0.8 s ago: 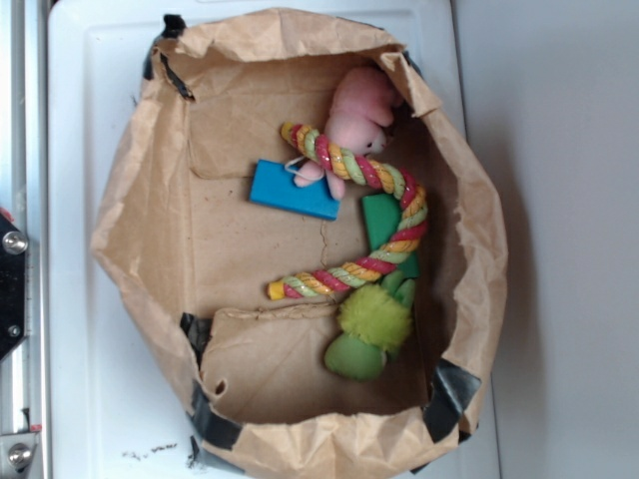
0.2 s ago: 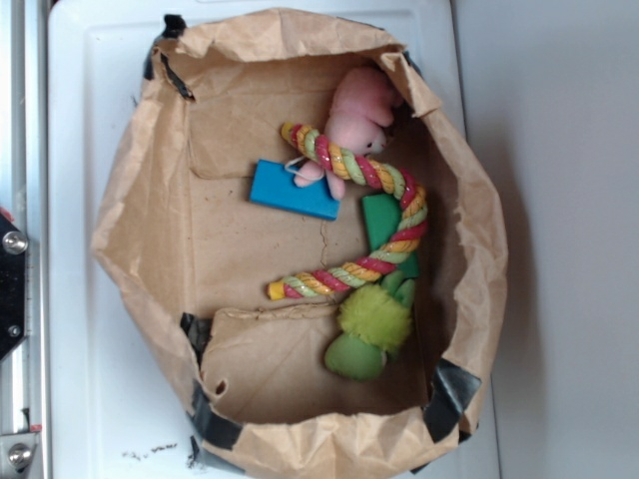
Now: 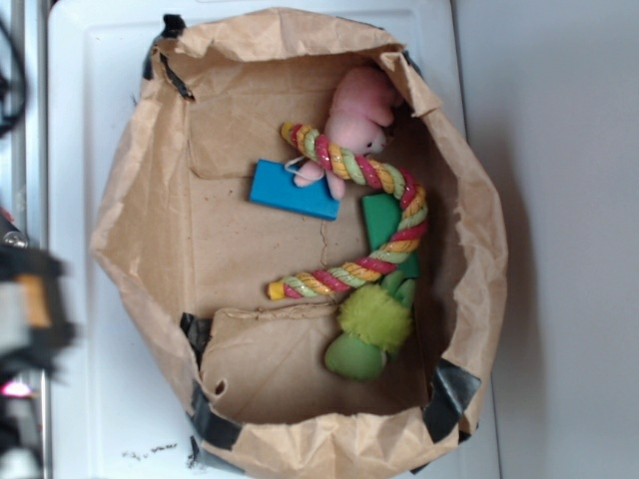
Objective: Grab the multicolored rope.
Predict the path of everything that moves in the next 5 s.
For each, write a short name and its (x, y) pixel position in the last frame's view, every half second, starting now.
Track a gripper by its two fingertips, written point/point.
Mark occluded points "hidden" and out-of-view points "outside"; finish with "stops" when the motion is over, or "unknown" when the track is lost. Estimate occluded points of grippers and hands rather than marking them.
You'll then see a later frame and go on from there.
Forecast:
black robot gripper: outside outside (245, 322)/(245, 419) (319, 216)/(319, 319) (301, 205)/(301, 301) (258, 217)/(258, 304) (278, 230)/(276, 311) (313, 242)/(308, 319) (349, 251)/(341, 324) (375, 254)/(365, 323) (365, 251)/(352, 317)

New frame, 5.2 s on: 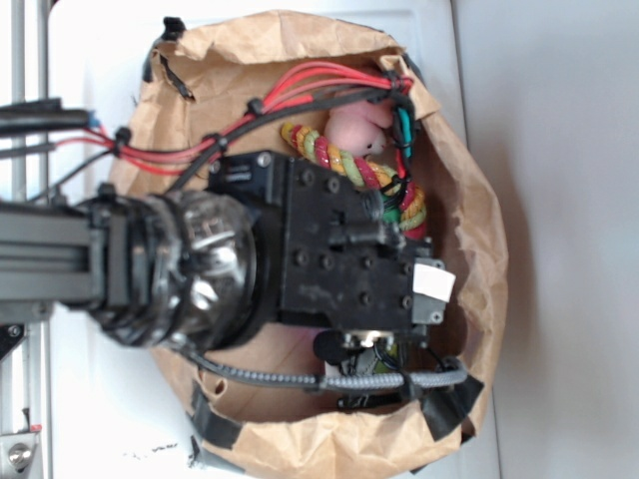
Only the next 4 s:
multicolored twisted rope: (361, 214) (361, 214) (361, 211) (363, 195) (366, 170) (364, 140) (285, 168) (265, 168) hidden
black robot gripper: (361, 249)/(347, 314) (353, 254)/(341, 312) (346, 262)/(343, 289) (359, 239)/(356, 268) (379, 200)/(377, 231) (392, 152)/(392, 186) (278, 188)/(278, 228) (255, 187)/(255, 229) (255, 185)/(255, 232)

